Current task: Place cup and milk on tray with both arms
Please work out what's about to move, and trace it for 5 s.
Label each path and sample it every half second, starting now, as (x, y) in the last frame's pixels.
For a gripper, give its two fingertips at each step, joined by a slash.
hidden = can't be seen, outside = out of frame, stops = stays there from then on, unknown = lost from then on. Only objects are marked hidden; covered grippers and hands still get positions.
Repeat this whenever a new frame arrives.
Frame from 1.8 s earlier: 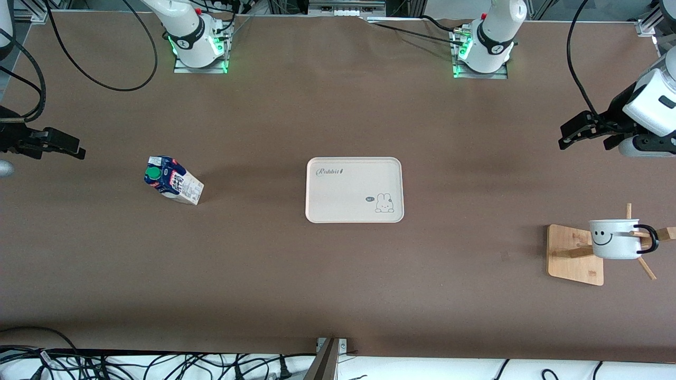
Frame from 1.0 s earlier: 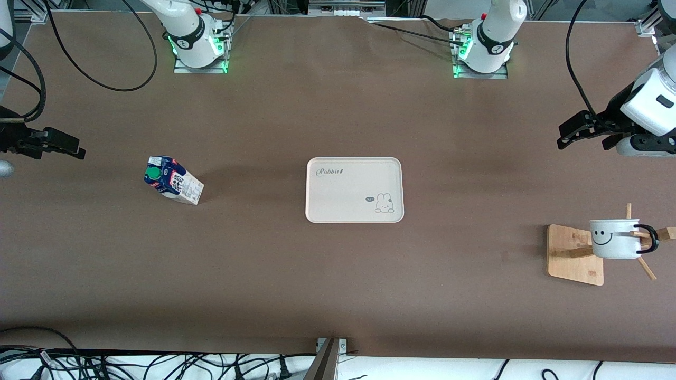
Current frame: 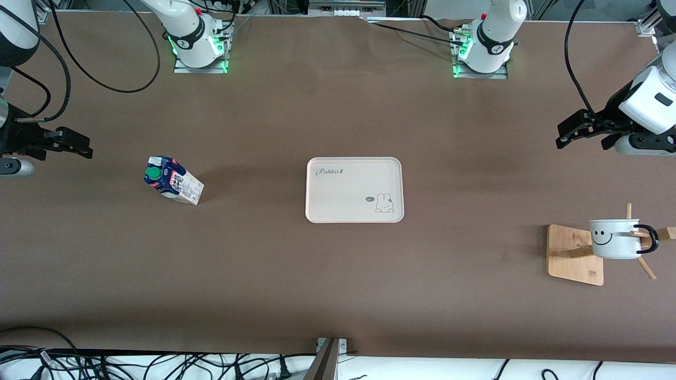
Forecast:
robot's left gripper: (559, 145)/(600, 146) (558, 145)/(600, 146) (558, 145)/(600, 146) (561, 167)/(602, 168) (564, 186)/(603, 184) (565, 181)/(601, 178) (558, 193)/(592, 190) (565, 200)/(603, 199) (565, 207)/(603, 207) (572, 221)/(611, 222) (569, 232)/(608, 233)
robot's right gripper: (46, 156)/(89, 155) (46, 157)/(89, 154) (78, 169)/(116, 166) (102, 182)/(137, 178) (127, 189)/(160, 187) (139, 183)/(170, 183) (134, 174)/(164, 177) (136, 170)/(165, 173) (137, 169)/(167, 171) (142, 170)/(170, 175) (145, 170)/(173, 176)

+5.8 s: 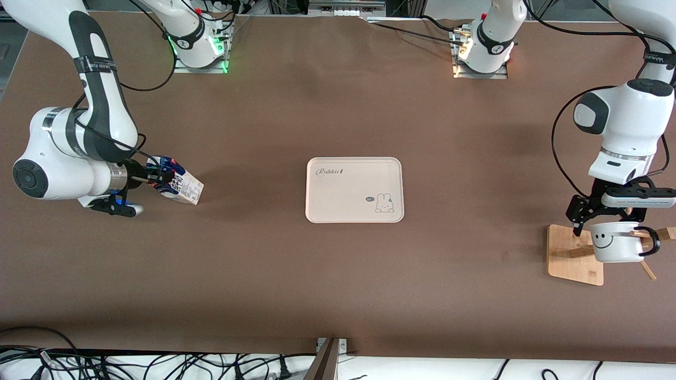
blue and white milk carton: (174, 180) (173, 177) (171, 173) (181, 168) (229, 159) (279, 152) (311, 153) (320, 162) (329, 169) stops
white smiley mug: (620, 242) (619, 240) (619, 238) (618, 237) (619, 239) (619, 241) (620, 240) (621, 241) (621, 243) (593, 243) (545, 237)
robot's left gripper: (577, 235)/(616, 236) (569, 233)/(608, 234) (572, 235)/(613, 237) (572, 234)/(613, 235) (576, 234)/(606, 235) (585, 237)/(597, 237) (585, 236)/(601, 237) (593, 236)/(597, 236) (594, 235)/(597, 235) (573, 236)/(576, 236) (522, 226)/(525, 227)
robot's right gripper: (154, 171)/(172, 174) (156, 171)/(170, 174) (156, 171)/(170, 174) (151, 158)/(165, 160) (217, 149)/(232, 152) (263, 133)/(279, 132) (305, 144)/(321, 140) (296, 171)/(312, 169) (319, 156)/(334, 154) (320, 170)/(335, 168) (312, 172)/(338, 168)

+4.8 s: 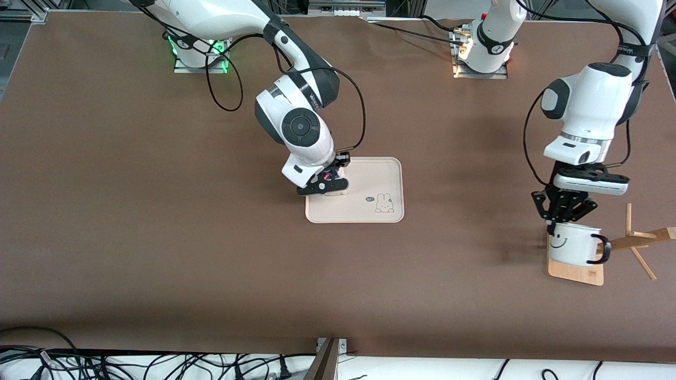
white smiley mug: (578, 244) (513, 222) (462, 206) (413, 194) (398, 187) (388, 181) stops
robot's left gripper: (549, 234)/(552, 234) (492, 209)/(495, 210) (449, 187)/(452, 188) (403, 174)/(406, 175) (375, 168)/(378, 169) (372, 166)/(374, 166) (375, 168)/(378, 170) (365, 168)/(386, 177) (416, 182)/(450, 189) (525, 153)/(565, 154) (552, 140)/(595, 139)
robot's right gripper: (318, 170)/(335, 168) (301, 168)/(333, 163) (194, 118)/(236, 122) (143, 147)/(188, 146) (52, 161)/(102, 156) (16, 125)/(61, 125) (10, 147)/(54, 143) (21, 152)/(64, 139) (9, 136)/(51, 138) (25, 126)/(65, 129) (30, 126)/(72, 126)

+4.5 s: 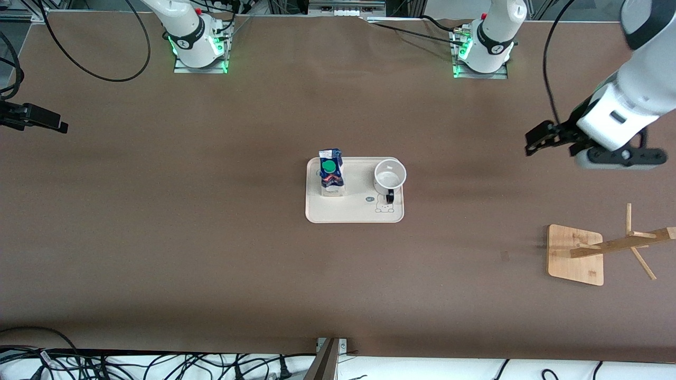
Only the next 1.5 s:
robot's left gripper: (527, 152)/(567, 153) (552, 140)/(595, 139) (557, 142)/(600, 140) (558, 145)/(600, 143)

